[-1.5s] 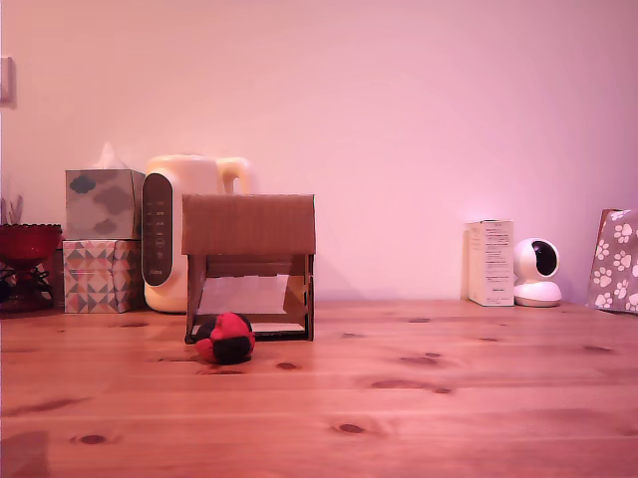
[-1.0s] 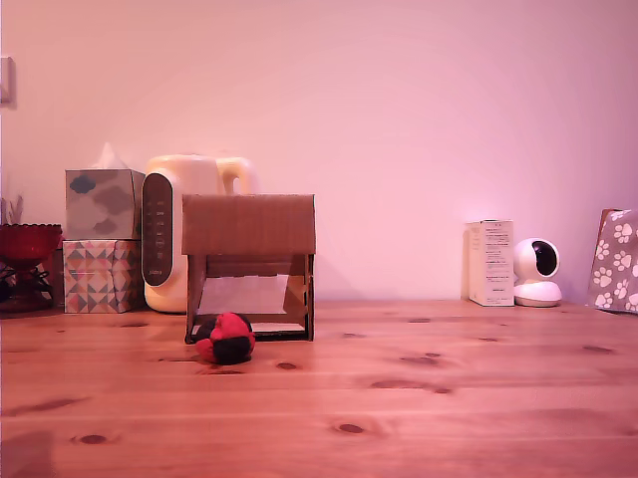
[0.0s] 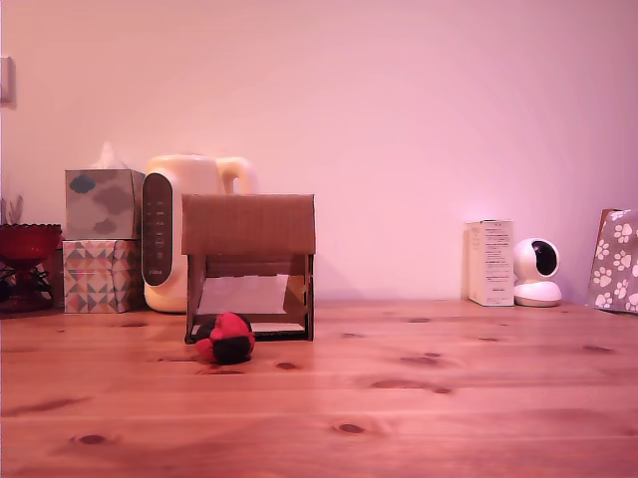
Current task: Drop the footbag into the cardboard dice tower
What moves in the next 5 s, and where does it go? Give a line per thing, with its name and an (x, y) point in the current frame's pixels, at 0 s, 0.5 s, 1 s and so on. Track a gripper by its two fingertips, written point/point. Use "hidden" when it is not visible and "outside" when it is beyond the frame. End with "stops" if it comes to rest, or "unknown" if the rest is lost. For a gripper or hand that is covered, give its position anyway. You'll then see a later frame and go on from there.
red and black footbag: (225, 339) (225, 339) (225, 339) (225, 339) (225, 339) (225, 339) (225, 339) (226, 334) (217, 222) (226, 102) (243, 119)
gripper: outside (113, 186)/(113, 185) (153, 253)/(153, 252) (183, 279)/(184, 279) (188, 285)/(229, 275) (196, 290)/(251, 280) (203, 343)/(257, 338) (231, 337)/(241, 335) (228, 219)/(235, 216) (231, 105)/(238, 102) (245, 119)/(251, 117)

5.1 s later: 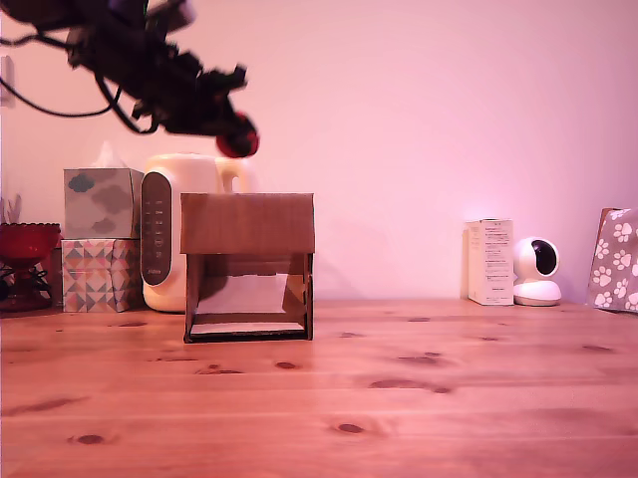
red and black footbag: (237, 135) (231, 199) (224, 264) (217, 328) (217, 328) (217, 328) (217, 328) (217, 328) (217, 328) (217, 328) (219, 313)
gripper: (241, 133)/(248, 131) (230, 140)/(243, 137) (212, 155)/(249, 146) (211, 106)/(212, 105) (194, 170)/(194, 170) (178, 252)/(179, 252) (177, 248)/(177, 248) (171, 291)/(207, 283) (185, 307)/(237, 297) (200, 322)/(250, 314) (221, 337)/(232, 335)

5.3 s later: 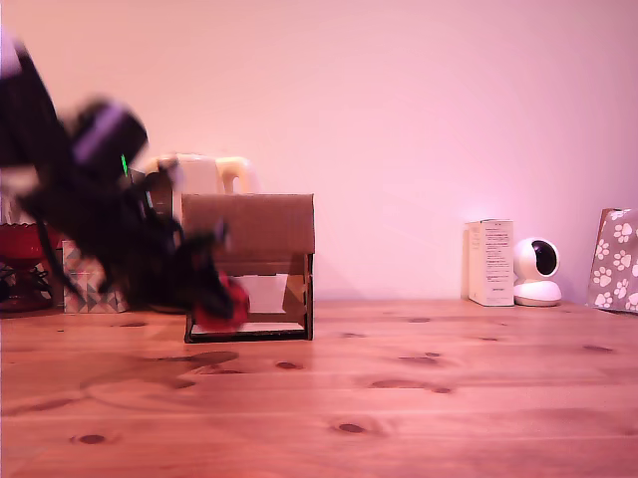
red and black footbag: (220, 304) (222, 189) (229, 110) (247, 137) (246, 174) (236, 333) stops
gripper: (220, 316)/(231, 313) (222, 185)/(232, 181) (229, 88)/(238, 85) (248, 144)/(256, 141) (240, 152)/(263, 145) (238, 168)/(258, 162) (236, 134)/(237, 133) (231, 199)/(231, 199) (198, 273)/(198, 273) (202, 256)/(203, 256) (204, 270)/(245, 257)

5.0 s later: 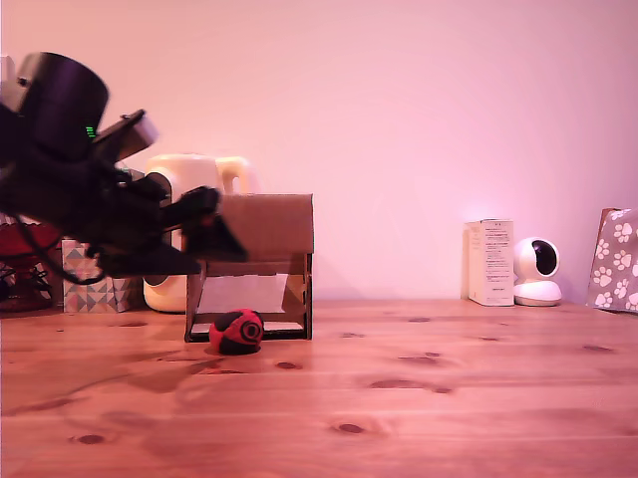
red and black footbag: (236, 333) (236, 333) (236, 332) (236, 322) (233, 255) (229, 223) (226, 190) (226, 172) (214, 298) (210, 330) (210, 330)
gripper: (204, 270)/(245, 257) (222, 313)/(276, 302) (213, 339)/(262, 331) (235, 340)/(243, 339) (232, 260)/(239, 257) (237, 177)/(244, 174) (230, 101)/(237, 99) (227, 177)/(233, 176) (209, 168)/(252, 157) (232, 165)/(238, 163) (236, 146)/(236, 145)

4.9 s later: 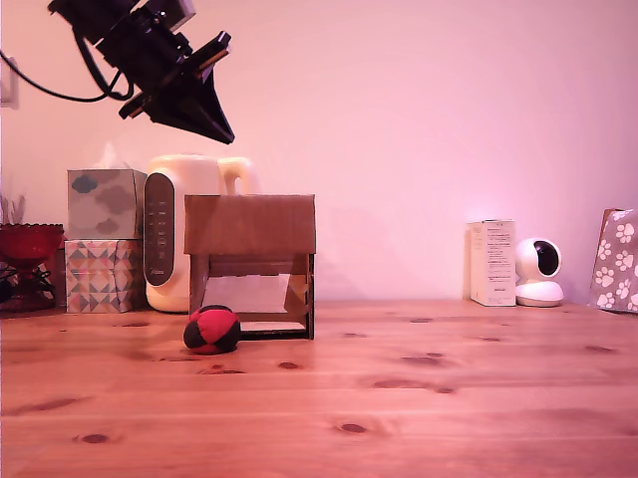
red and black footbag: (210, 330) (210, 330) (210, 330) (210, 330) (210, 330) (210, 330) (210, 330) (210, 330) (210, 309) (209, 206) (215, 104)
gripper: (237, 142)/(237, 142) (220, 167)/(221, 167) (171, 268)/(171, 268) (170, 256)/(171, 256) (154, 236)/(199, 222) (163, 300)/(219, 287) (192, 320)/(246, 311) (200, 337)/(234, 334) (216, 335)/(222, 334) (215, 214)/(220, 212) (219, 110)/(224, 108)

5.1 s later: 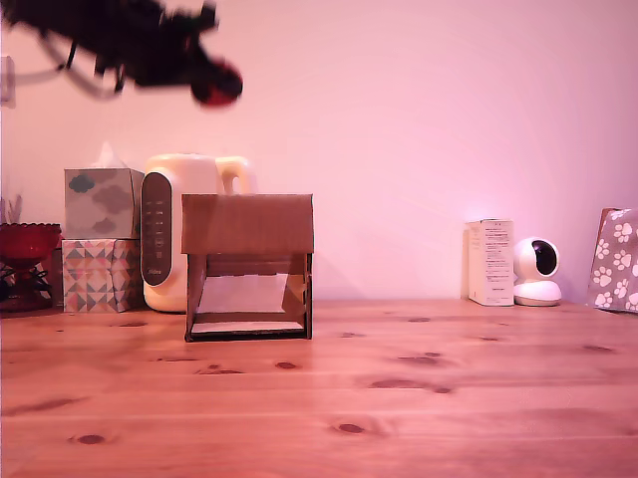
red and black footbag: (216, 84) (238, 148) (227, 183) (207, 331) stops
gripper: (221, 86)/(226, 84) (241, 147)/(246, 146) (227, 164)/(250, 159) (218, 165)/(254, 154) (237, 179)/(238, 178) (230, 165)/(230, 165) (193, 236)/(193, 236) (183, 250)/(184, 250) (182, 270)/(200, 266) (177, 305)/(230, 296) (184, 327)/(238, 322)

